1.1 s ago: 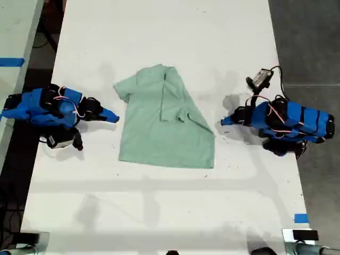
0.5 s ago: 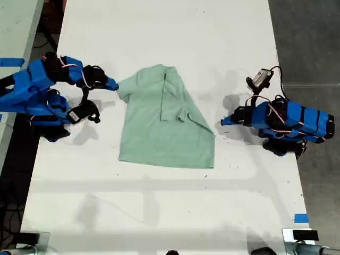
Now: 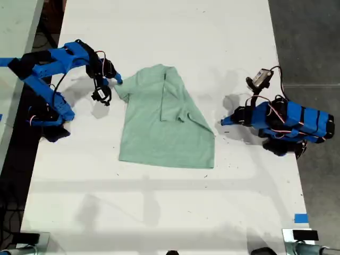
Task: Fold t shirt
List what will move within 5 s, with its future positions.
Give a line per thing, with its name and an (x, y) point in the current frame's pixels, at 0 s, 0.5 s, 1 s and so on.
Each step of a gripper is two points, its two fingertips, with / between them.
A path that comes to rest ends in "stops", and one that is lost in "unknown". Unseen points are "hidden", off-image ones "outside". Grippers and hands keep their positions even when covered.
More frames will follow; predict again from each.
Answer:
robot's left gripper: (113, 80)/(122, 79) (118, 80)/(119, 80) (139, 84)/(139, 84) (167, 96)/(169, 96) (153, 81)/(153, 81) (124, 112)/(124, 112) (121, 111)/(121, 111) stops

